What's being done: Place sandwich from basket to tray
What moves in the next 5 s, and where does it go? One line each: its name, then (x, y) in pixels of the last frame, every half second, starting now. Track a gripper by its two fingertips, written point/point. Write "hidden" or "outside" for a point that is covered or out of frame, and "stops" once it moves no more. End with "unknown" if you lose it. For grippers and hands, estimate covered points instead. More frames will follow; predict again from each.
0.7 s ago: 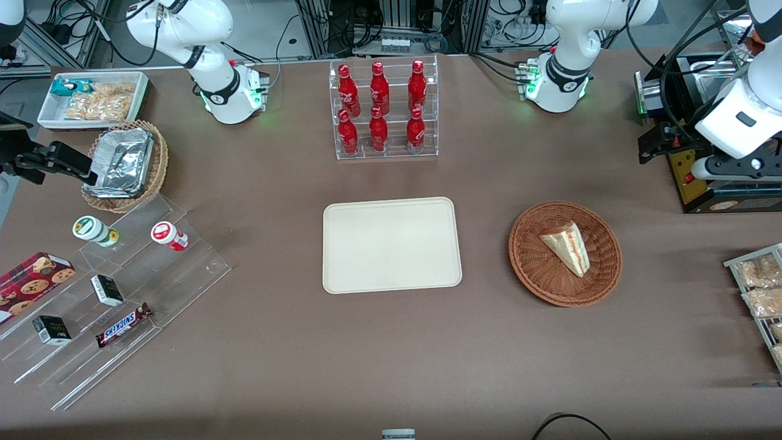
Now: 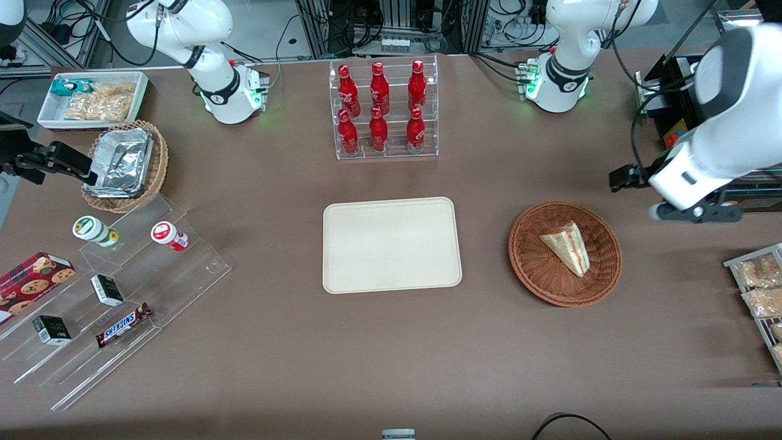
triangular wrapped sandwich: (567, 247) (567, 247) (567, 247) (567, 247) (567, 247) (564, 251) (538, 251) (482, 252) (427, 245) (409, 244) (392, 242)
gripper: (614, 188)/(659, 189) (586, 216)/(625, 217) (573, 230)/(604, 216) (568, 244)/(590, 223) (560, 249)/(580, 229) (565, 247)/(572, 240) (543, 237)/(548, 234) (480, 237)/(486, 236) (421, 230)/(427, 230) (393, 229)/(398, 228) (383, 235)/(402, 231)

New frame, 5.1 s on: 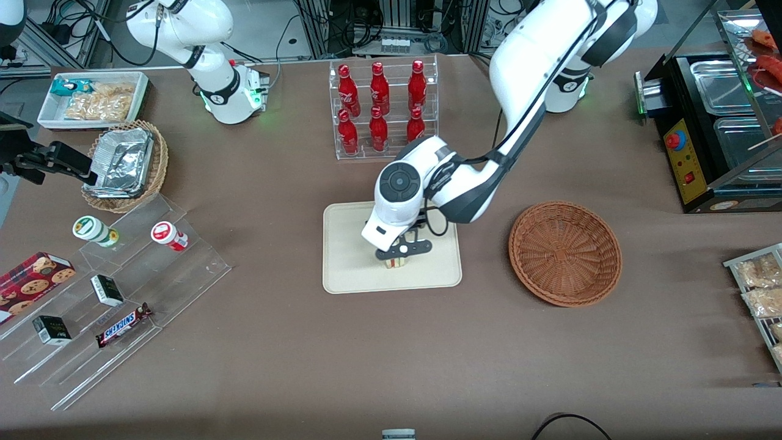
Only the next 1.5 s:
gripper: (384, 236)/(410, 231) (434, 249)/(469, 237) (497, 253)/(535, 244) (556, 211)/(600, 209)

